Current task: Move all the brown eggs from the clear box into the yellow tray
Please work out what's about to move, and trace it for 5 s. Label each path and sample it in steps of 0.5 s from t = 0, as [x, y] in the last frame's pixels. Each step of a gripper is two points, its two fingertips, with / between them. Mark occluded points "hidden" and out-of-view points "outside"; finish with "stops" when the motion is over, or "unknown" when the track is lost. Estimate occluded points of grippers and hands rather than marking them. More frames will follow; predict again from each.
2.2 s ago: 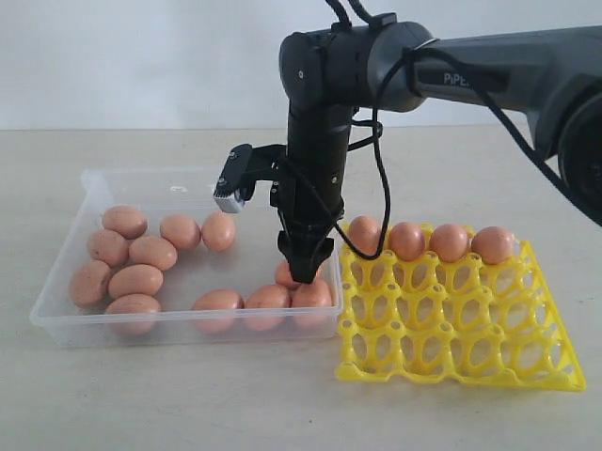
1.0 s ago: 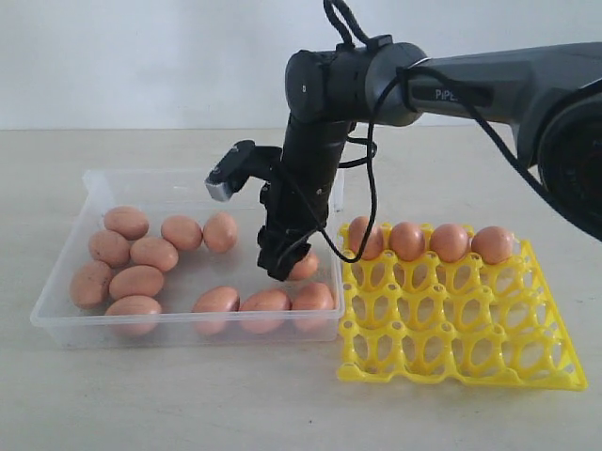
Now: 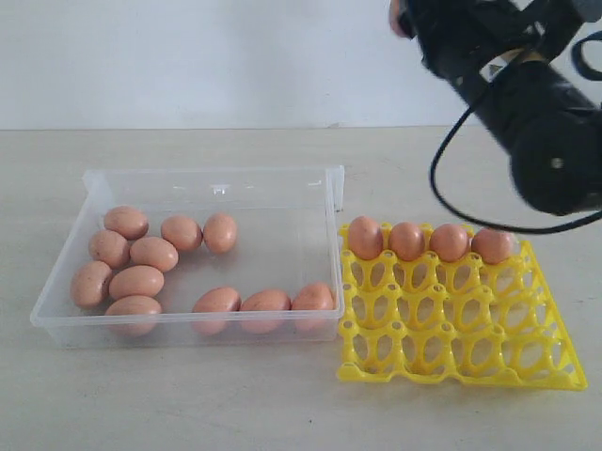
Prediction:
brown egg: [405, 16] [373, 188] [382, 248] [370, 263] [364, 263] [366, 263] [366, 268] stops
robot's right gripper: outside/[432, 2] [359, 176]/[378, 175] [367, 244]/[391, 235] [356, 259]/[378, 246] [350, 260]/[375, 244] [349, 259]/[377, 240] [340, 235]/[368, 223] [264, 50]/[264, 50] [320, 164]/[320, 164] [232, 221]/[232, 221] [181, 190]/[228, 182]

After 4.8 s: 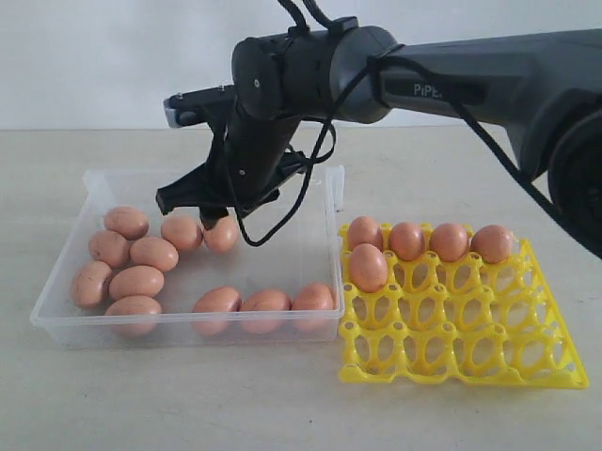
brown egg: [219, 232] [220, 234] [220, 237] hidden [424, 191] [416, 232] [411, 259] [410, 257] [414, 268] stops
robot's right gripper: [206, 224]/[240, 212] [195, 231]/[240, 225] [200, 233]/[237, 232] [138, 204]/[183, 193] [311, 133]/[340, 141] [392, 255]/[411, 243] [389, 240]/[415, 220] [383, 251]/[408, 233] [383, 244]/[412, 227] [387, 221]/[400, 217] [213, 43]/[213, 42]

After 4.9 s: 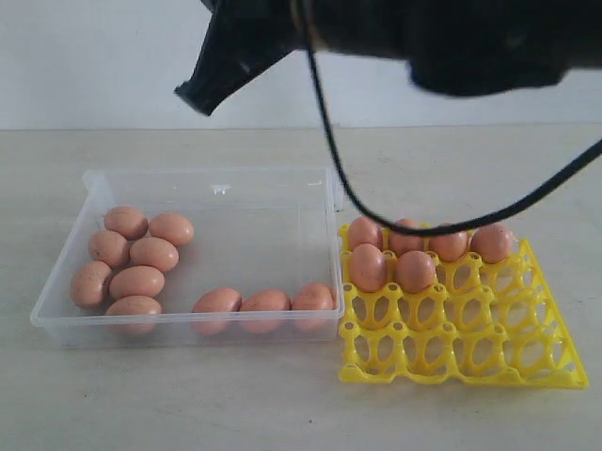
brown egg: [216, 310] [216, 310] [216, 310] [216, 310] [216, 310] [212, 310] [203, 297] [173, 232] [129, 138] [325, 67] [417, 176]
robot's right gripper: outside [196, 199]/[196, 199] [144, 217]/[144, 217] [186, 273]/[200, 238] [217, 296]/[207, 256] [219, 315]/[207, 276] [217, 328]/[209, 294] [175, 282]/[199, 253] [73, 139]/[125, 132] [295, 64]/[332, 72] [400, 208]/[416, 202]

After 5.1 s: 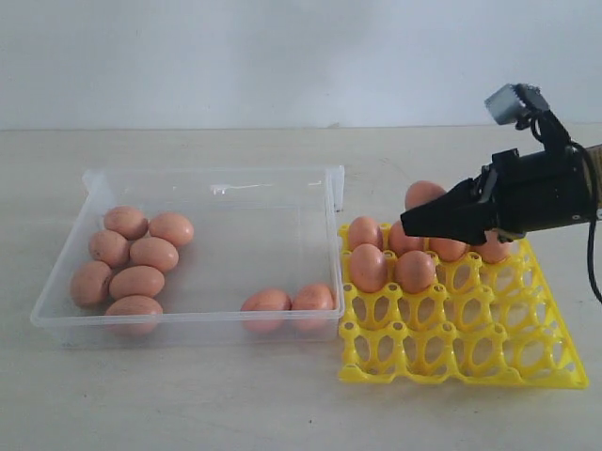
brown egg: [427, 207] [457, 255] [457, 254] [457, 253] [457, 256] [457, 265] [457, 272] [457, 272] [457, 272] [457, 272] hidden
robot's right gripper: [404, 222]/[424, 212] [436, 265]/[462, 252] [438, 257]/[466, 242] [439, 252]/[468, 238] [436, 264]/[465, 250] [426, 235]/[461, 226] [292, 72]/[292, 72] [321, 146]/[321, 146] [223, 233]/[223, 233] [163, 257]/[177, 233] [134, 252]/[161, 211]

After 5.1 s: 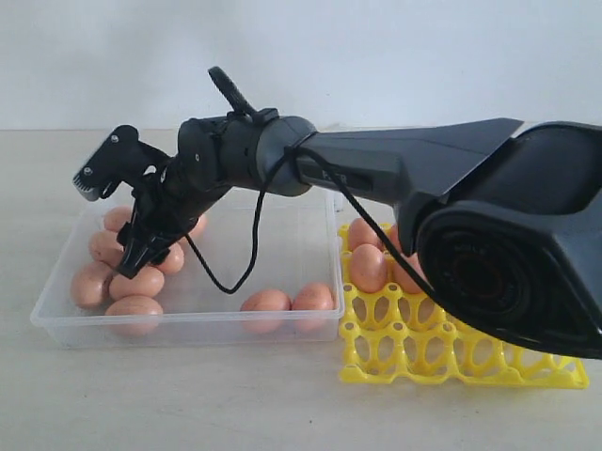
brown egg: [161, 256] [170, 255] [170, 234] [168, 206] hidden [484, 167] [493, 222] [499, 263] [499, 249] [499, 252] [500, 273]
brown egg: [185, 225] [216, 224] [211, 225] [206, 233] [188, 236] [177, 244] [162, 249] [150, 254] stops
robot's right gripper: [135, 255]/[163, 216] [145, 269]/[171, 235] [169, 287]/[195, 262] [139, 202]/[178, 186] [347, 106]/[385, 117] [451, 196]/[471, 195] [473, 237]/[503, 231] [476, 261]/[506, 255] [475, 244]/[506, 239] [472, 242]/[502, 234] [472, 236]/[510, 229]

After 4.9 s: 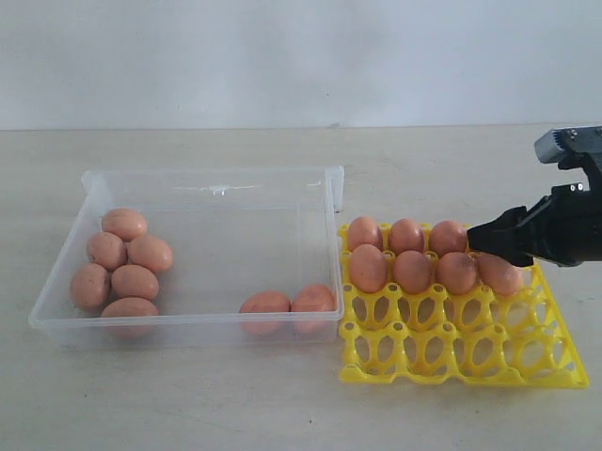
brown egg: [150, 254] [150, 254] [150, 254] [150, 254] [152, 253] [159, 252] [166, 250] [95, 184] [145, 169] [407, 166] [380, 279]
robot's right gripper: [472, 237]/[509, 229] [462, 208]/[495, 208] [262, 104]/[262, 104] [173, 196]/[173, 196] [138, 248]/[179, 221] [143, 257]/[181, 231] [152, 259]/[186, 240] [98, 171]/[142, 155] [134, 198]/[185, 169] [381, 215]/[394, 205] [363, 305]/[376, 274]

